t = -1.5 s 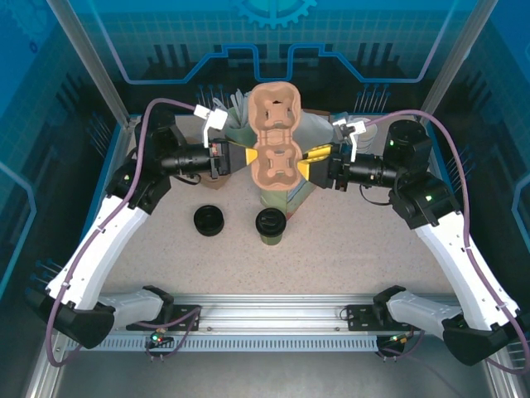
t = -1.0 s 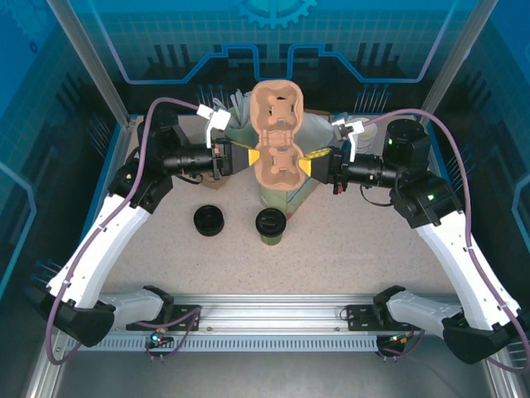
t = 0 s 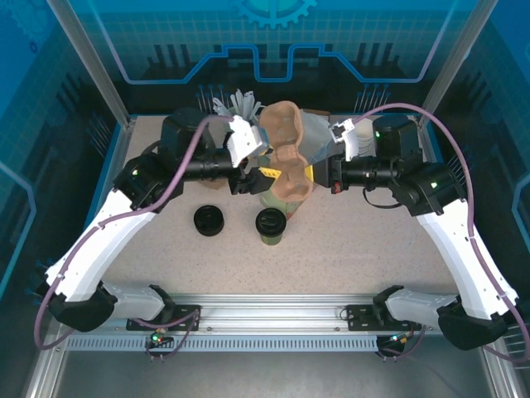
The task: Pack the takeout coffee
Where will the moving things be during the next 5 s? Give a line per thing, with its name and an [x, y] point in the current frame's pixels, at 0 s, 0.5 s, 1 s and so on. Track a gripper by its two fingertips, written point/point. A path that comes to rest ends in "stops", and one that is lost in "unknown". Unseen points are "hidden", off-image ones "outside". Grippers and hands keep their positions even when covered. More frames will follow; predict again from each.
brown pulp cup carrier: [286, 152] [283, 158] [280, 165] [280, 166] [280, 166] [279, 162] [277, 146] [277, 143] [278, 143] [280, 143] [290, 152]
light green paper bag: [293, 163] [293, 163] [293, 163] [293, 163] [293, 163] [293, 163] [293, 163] [294, 163] [297, 164] [301, 166] [314, 178]
robot's left gripper: [273, 151]/[281, 173] [278, 155]/[284, 177] [278, 156]/[284, 174] [279, 156]/[284, 175] [281, 158]/[284, 173] [279, 157]/[283, 170] [273, 137]/[279, 149] [271, 134]/[278, 146] [273, 135]/[279, 146] [274, 133]/[281, 144] [283, 138]/[289, 149]
robot's right gripper: [308, 171]/[308, 171] [303, 181]/[303, 181] [302, 182]/[302, 182] [300, 182]/[300, 182] [300, 180]/[300, 180] [310, 172]/[320, 170] [315, 149]/[336, 152] [308, 152]/[327, 157] [313, 153]/[321, 155] [327, 155]/[327, 155] [338, 161]/[338, 161]

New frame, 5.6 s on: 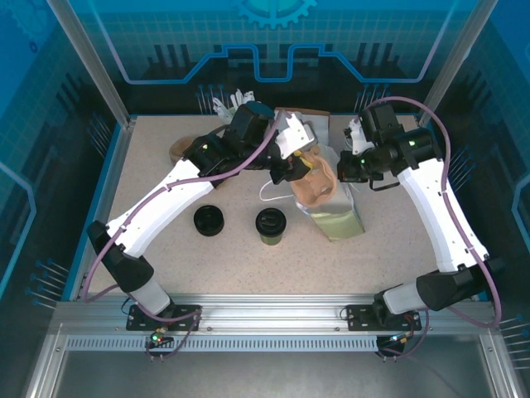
brown pulp cup carrier: [307, 170] [309, 182] [310, 190] [311, 195] [311, 193] [312, 189] [316, 187] [318, 188] [322, 192] [326, 197] [329, 200]
light green paper bag: [326, 192] [326, 195] [324, 197] [324, 202] [323, 203] [324, 202] [327, 199] [325, 200] [327, 202] [330, 204] [333, 206]
robot's left gripper: [306, 156]/[311, 167] [310, 169]/[314, 179] [311, 178]/[314, 188] [311, 189]/[315, 198] [309, 181]/[313, 190] [311, 182]/[315, 189] [313, 179]/[318, 186] [314, 182]/[319, 189] [318, 187]/[324, 196] [321, 191]/[326, 200] [323, 195]/[328, 203]
robot's right gripper: [341, 175]/[341, 175] [340, 176]/[340, 176] [341, 178]/[341, 178] [335, 181]/[335, 181] [333, 182]/[334, 182] [336, 171]/[348, 174] [352, 184]/[365, 187] [350, 196]/[364, 200] [348, 190]/[360, 193] [348, 188]/[357, 190] [358, 189]/[360, 190]

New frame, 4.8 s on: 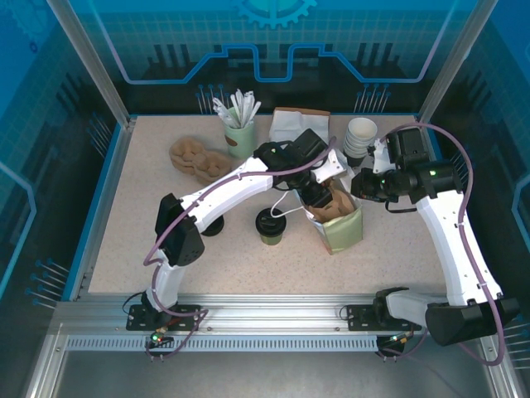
brown pulp cup carrier: [328, 199] [331, 202] [333, 205] [333, 207] [333, 210] stops
light green paper bag: [331, 205] [335, 207] [336, 208] [336, 208] [335, 208] [335, 207] [341, 204] stops
robot's left gripper: [322, 193]/[327, 202] [327, 196]/[332, 205] [327, 201]/[331, 211] [324, 201]/[329, 213] [322, 197]/[331, 217] [327, 180]/[340, 201] [319, 157]/[335, 176] [311, 152]/[328, 171] [305, 154]/[323, 174] [304, 153]/[321, 173] [299, 152]/[317, 172]
robot's right gripper: [353, 189]/[358, 190] [361, 190]/[363, 190] [359, 191]/[361, 191] [358, 191]/[359, 191] [358, 190]/[359, 190] [356, 190]/[358, 191] [358, 182]/[374, 188] [365, 168]/[384, 172] [352, 161]/[368, 162] [358, 165]/[360, 165] [366, 165]/[366, 165]

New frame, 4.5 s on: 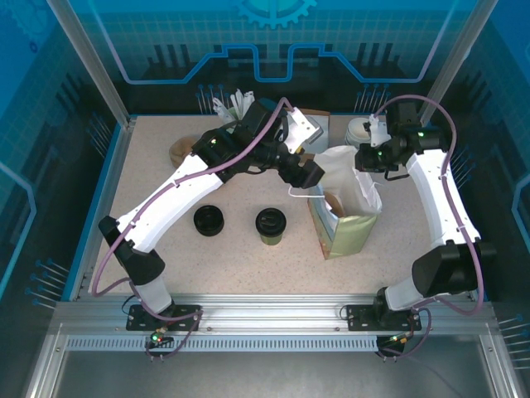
brown pulp cup carrier: [331, 213] [335, 212] [338, 210] [341, 209] [335, 212] [338, 226] [335, 227] [335, 231] [333, 233] stops
light green paper bag: [343, 202] [341, 203] [339, 203] [337, 203] [334, 208] [335, 217] [333, 218] [331, 220] stops
robot's left gripper: [304, 153]/[321, 173] [299, 152]/[317, 172] [297, 145]/[316, 167] [320, 162]/[337, 179] [341, 200]/[353, 207] [338, 213]/[349, 218] [335, 219]/[345, 223] [333, 221]/[343, 225] [327, 227]/[339, 231] [334, 235]/[345, 238] [333, 238]/[345, 241]
robot's right gripper: [358, 165]/[359, 165] [366, 165]/[366, 165] [368, 169]/[368, 169] [367, 171]/[367, 171] [369, 179]/[369, 179] [367, 187]/[367, 187] [365, 188]/[365, 188] [363, 190]/[363, 190] stops

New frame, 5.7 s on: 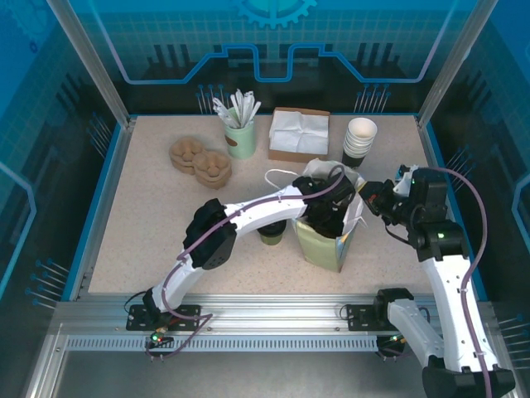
brown pulp cup carrier: [329, 228] [328, 222] [330, 223] [318, 209] [342, 215] [339, 211] [318, 214] [316, 214] [315, 215] [318, 217] [321, 220]
light green paper bag: [328, 216] [327, 211] [325, 213] [328, 201] [334, 207] [333, 210] [325, 218] [323, 212] [321, 206] stops
green coffee cup with black lid: [271, 226] [271, 226] [271, 226] [258, 217] [253, 211] stops
robot's left gripper: [326, 227]/[339, 231] [325, 221]/[338, 226] [332, 211]/[347, 215] [329, 184]/[345, 190] [330, 186]/[346, 192] [300, 157]/[319, 164] [264, 160]/[284, 165] [265, 157]/[285, 163] [263, 164]/[283, 166] [258, 163]/[278, 165] [243, 183]/[268, 188]
robot's right gripper: [359, 189]/[359, 189] [360, 187]/[360, 187] [359, 185]/[359, 185] [360, 176]/[360, 176] [360, 177]/[360, 177] [360, 177]/[360, 177] [352, 182]/[352, 182] [350, 180]/[350, 180] [346, 176]/[346, 176] [352, 161]/[363, 169] [357, 152]/[374, 156]

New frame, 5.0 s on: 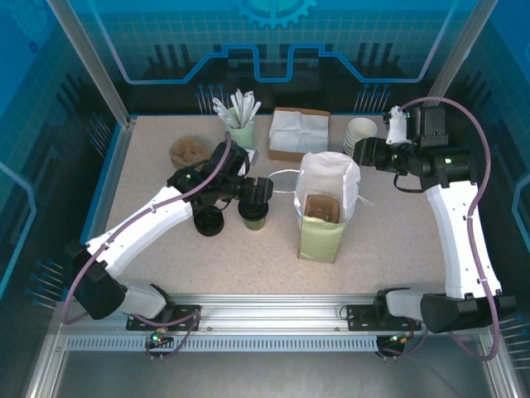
robot's left gripper: [243, 184]/[268, 188] [239, 197]/[265, 203] [243, 195]/[269, 203] [244, 198]/[269, 207] [243, 201]/[267, 209] [239, 201]/[264, 209] [242, 202]/[264, 210] [243, 203]/[265, 212] [245, 203]/[266, 211] [246, 202]/[267, 210] [244, 198]/[264, 205]
robot's right gripper: [357, 152]/[374, 155] [346, 150]/[363, 150] [336, 149]/[352, 142] [327, 157]/[338, 150] [326, 159]/[337, 152] [327, 158]/[337, 151] [328, 160]/[338, 153] [329, 159]/[339, 153] [330, 160]/[340, 153] [334, 159]/[346, 152] [338, 158]/[350, 148]

